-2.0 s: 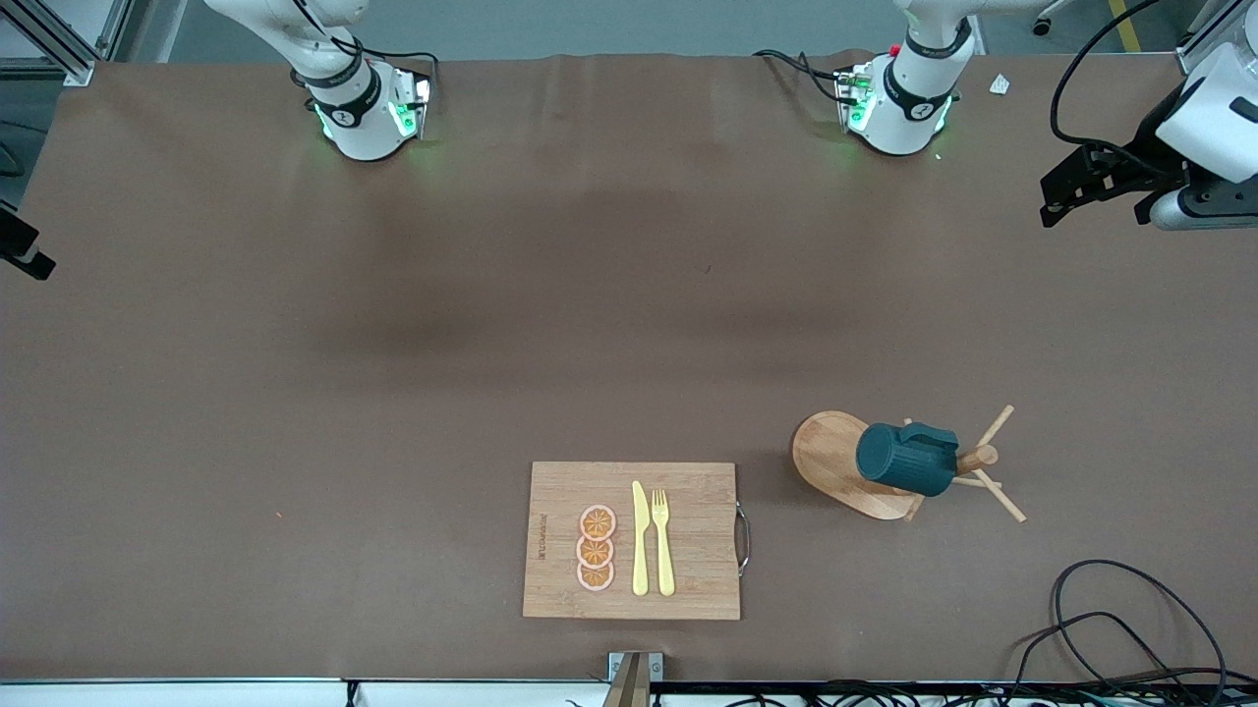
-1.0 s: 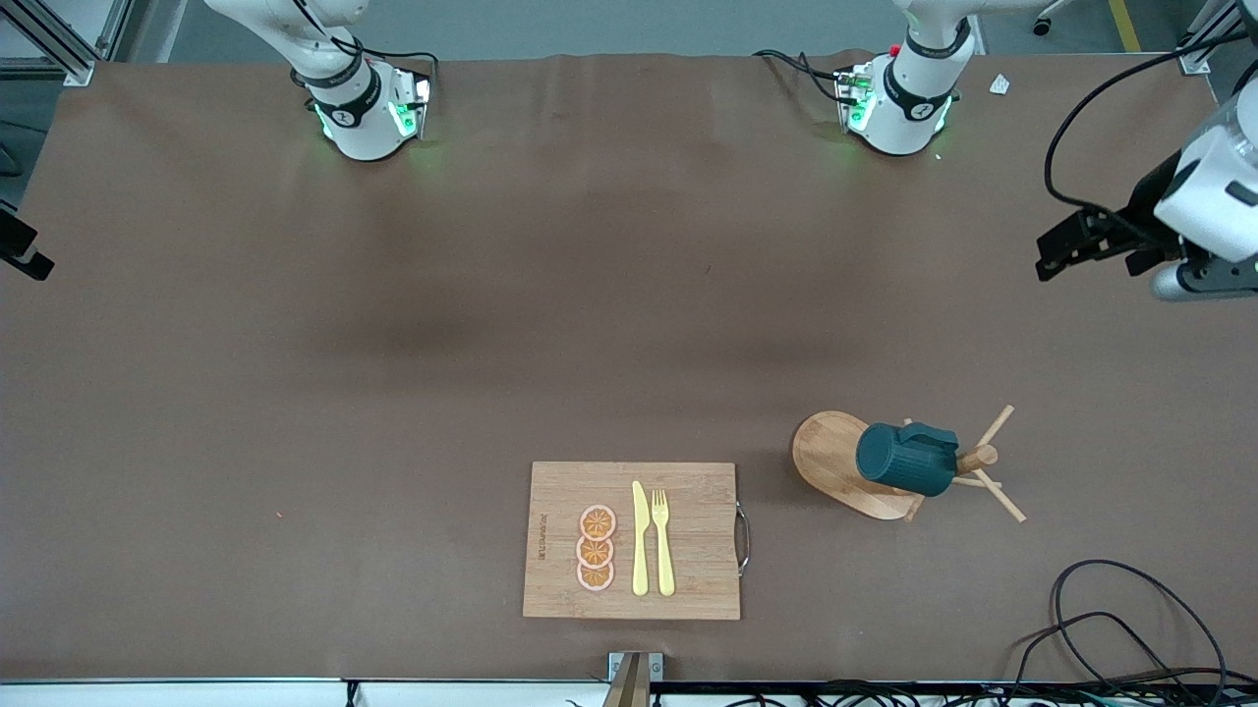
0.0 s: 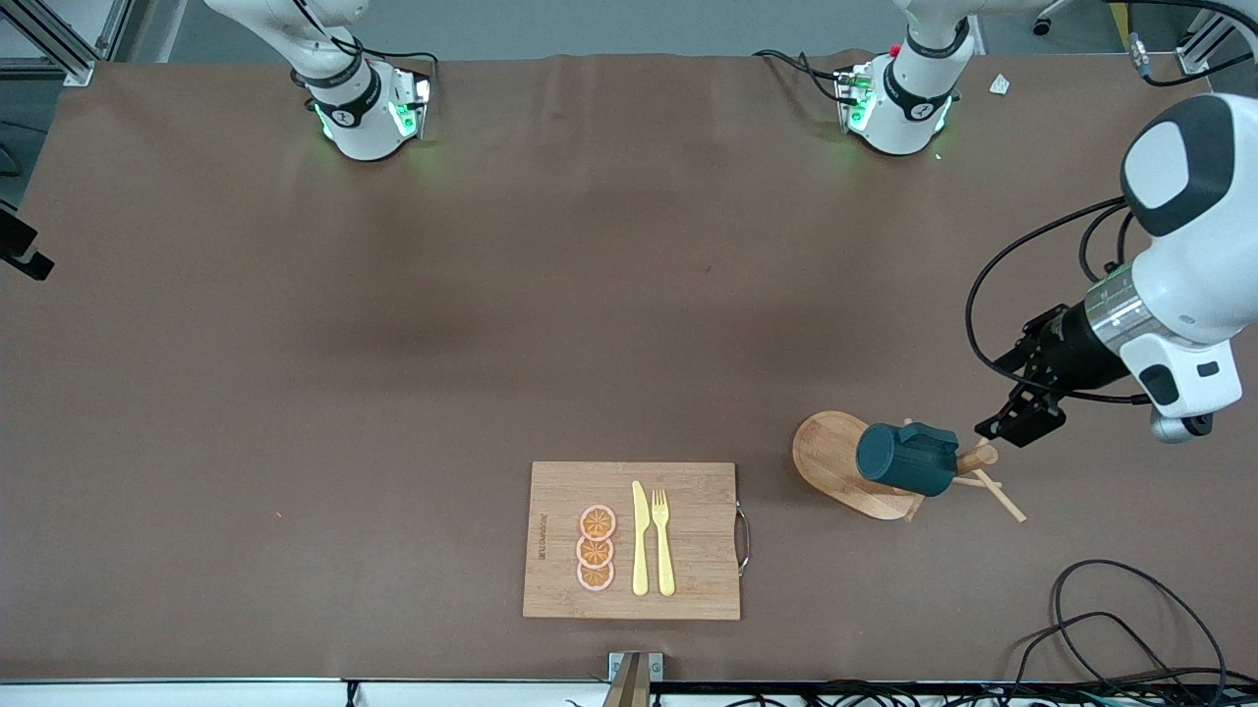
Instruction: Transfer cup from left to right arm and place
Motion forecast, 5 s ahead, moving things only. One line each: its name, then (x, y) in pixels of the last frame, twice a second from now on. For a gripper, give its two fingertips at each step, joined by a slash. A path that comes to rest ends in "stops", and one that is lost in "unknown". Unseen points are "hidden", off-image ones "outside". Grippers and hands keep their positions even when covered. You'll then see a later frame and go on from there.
dark teal cup: (906, 458) (906, 458) (906, 458) (906, 458) (904, 458) (884, 462) (821, 452) (732, 429) (690, 443) (659, 437) (633, 428)
robot's left gripper: (982, 434)/(996, 373) (954, 468)/(940, 405) (938, 476)/(922, 415) (922, 485)/(907, 425) (912, 489)/(898, 434) (913, 496)/(897, 444) (825, 481)/(817, 428) (712, 446)/(733, 406) (668, 456)/(706, 428) (639, 451)/(683, 434) (603, 427)/(649, 419)

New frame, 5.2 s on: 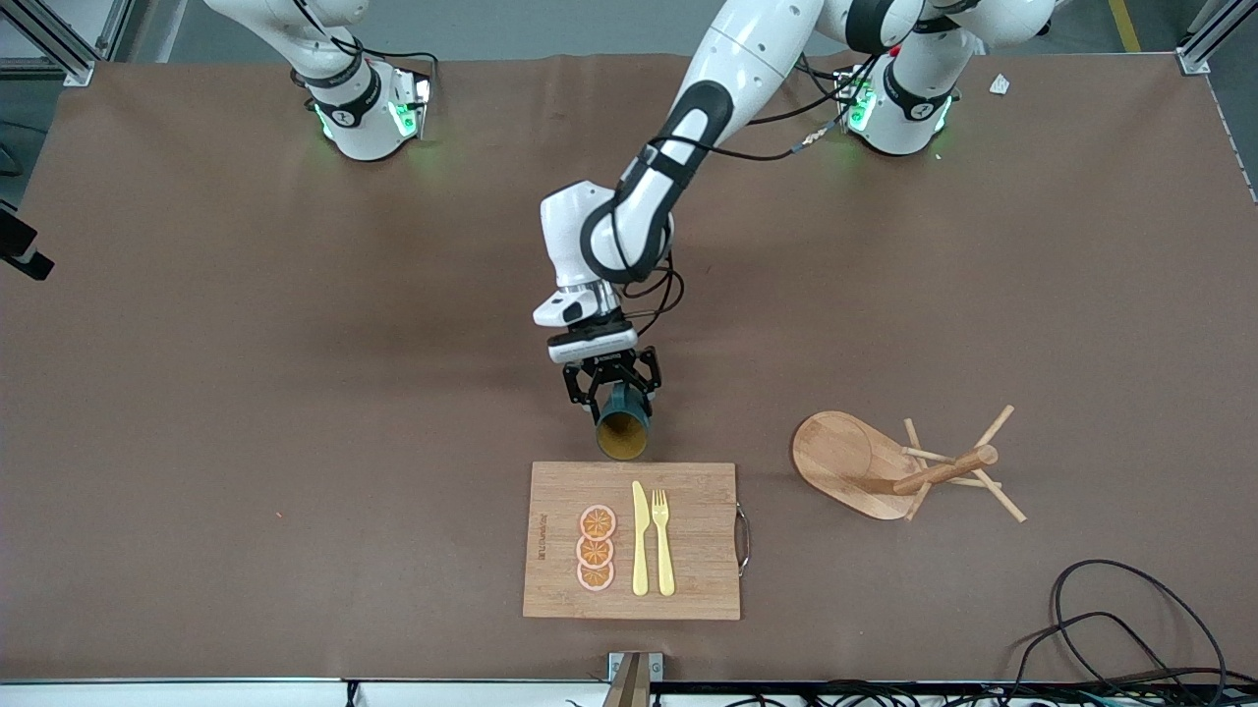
dark teal cup: (623, 422) (601, 400) (592, 384) (584, 369) (582, 365) (582, 365) (582, 365) (582, 365) (582, 365) hidden hidden
robot's left gripper: (601, 423)/(646, 414) (582, 402)/(627, 394) (563, 371)/(607, 363) (566, 375)/(610, 369) (537, 334)/(587, 327) (505, 282)/(559, 273) (498, 251)/(565, 240) (637, 356)/(706, 327) (797, 442)/(860, 403) (999, 450)/(1063, 410) (1133, 369)/(1207, 341)
robot's right gripper: outside/(44, 272) outside/(44, 272) outside/(44, 272) outside/(44, 272) outside/(44, 272) outside/(44, 272) (47, 304)/(123, 308) (276, 348)/(338, 369) (461, 370)/(513, 401) (573, 366)/(619, 395) (571, 373)/(606, 389)

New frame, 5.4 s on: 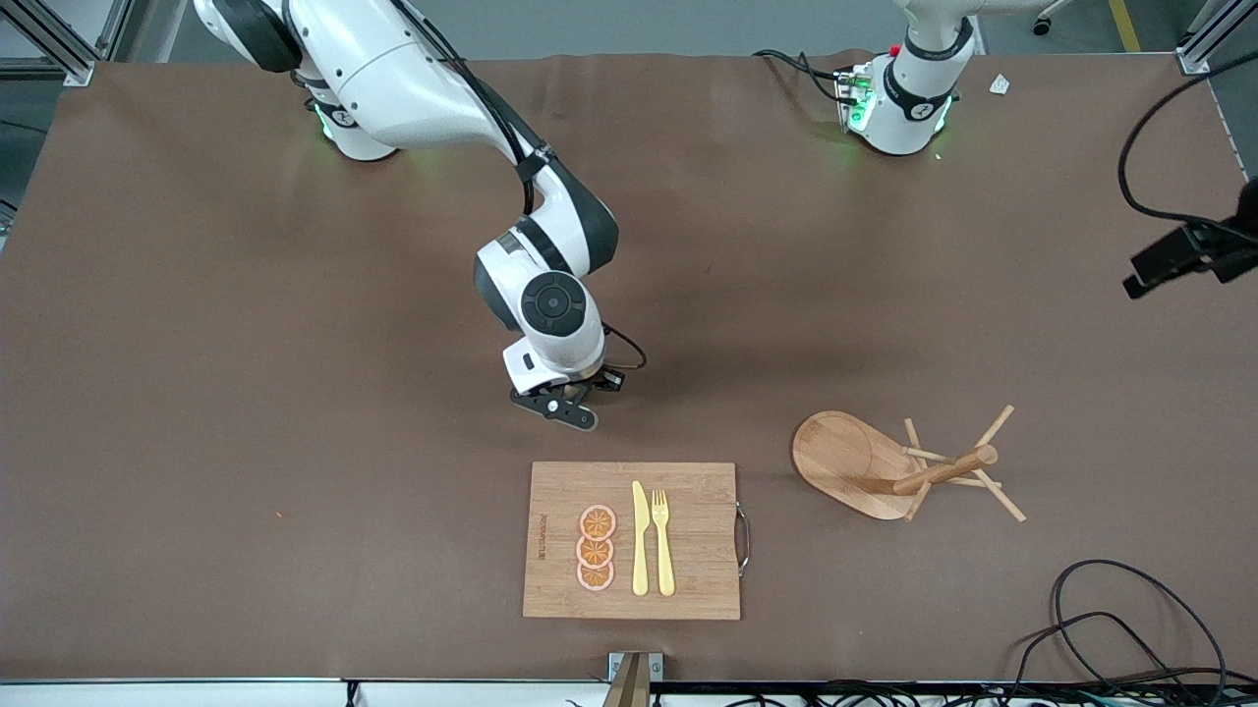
robot's left gripper: (1132, 292)/(1214, 277) (1064, 247)/(1147, 240) (1056, 232)/(1141, 226) (1062, 228)/(1146, 222) (1060, 224)/(1144, 218) stops
robot's right gripper: (585, 381)/(591, 383) (505, 417)/(508, 417) (306, 459)/(309, 458) (258, 465)/(261, 465) (239, 468)/(267, 465) (140, 453)/(206, 448) (72, 356)/(150, 350) (23, 269)/(108, 266) outside/(73, 261) stops

